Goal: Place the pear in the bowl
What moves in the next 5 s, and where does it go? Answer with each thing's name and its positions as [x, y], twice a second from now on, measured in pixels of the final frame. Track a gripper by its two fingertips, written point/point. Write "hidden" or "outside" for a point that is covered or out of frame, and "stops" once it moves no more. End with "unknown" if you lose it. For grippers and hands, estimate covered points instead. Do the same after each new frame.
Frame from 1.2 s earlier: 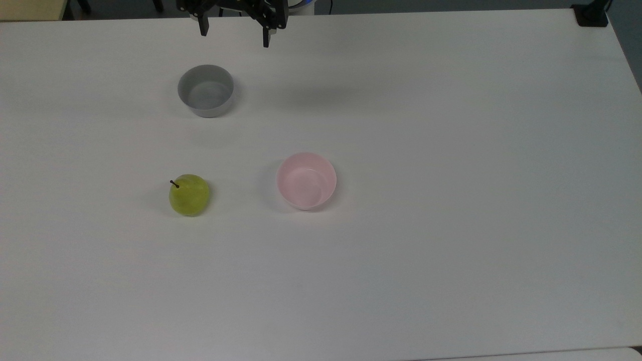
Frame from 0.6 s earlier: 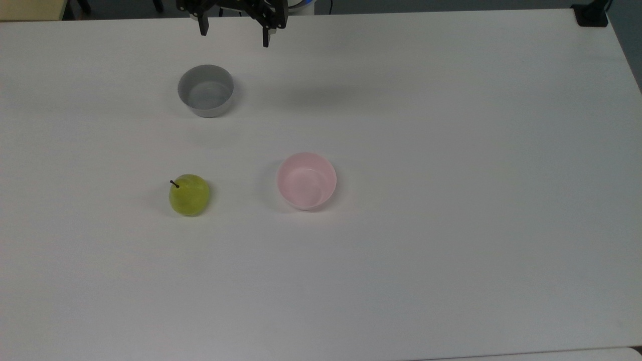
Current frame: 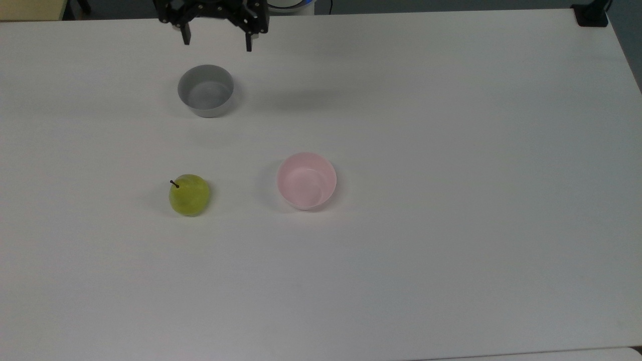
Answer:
green pear: [190, 196] [190, 196] [190, 196] [190, 196] [189, 196] [187, 196] [181, 185] [175, 146] [222, 144] [302, 141] [316, 142]
gripper: [191, 40]/[247, 47] [160, 99]/[214, 106] [155, 155]/[204, 161] [158, 178]/[204, 184] [163, 188]/[208, 194] [169, 196]/[203, 200] [163, 189]/[198, 194] [150, 142]/[189, 148] [203, 147]/[244, 149] [288, 140]/[327, 139] [298, 141]/[335, 140]

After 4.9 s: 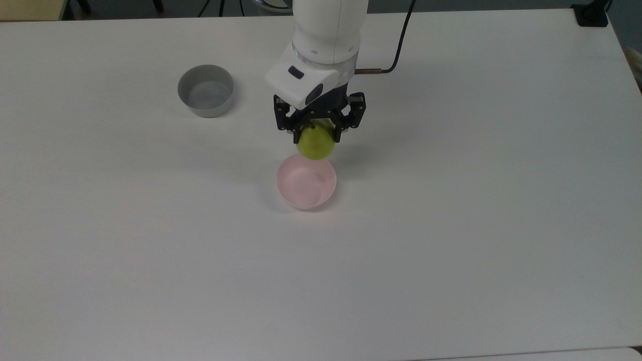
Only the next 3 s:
green pear: [316, 139] [316, 159] [315, 177] [312, 183] stops
gripper: [298, 139]/[336, 139] [298, 160]/[333, 159] [298, 178]/[332, 177] [296, 185]/[330, 183] [293, 186]/[329, 185] [285, 184]/[331, 183] [278, 156]/[327, 157]

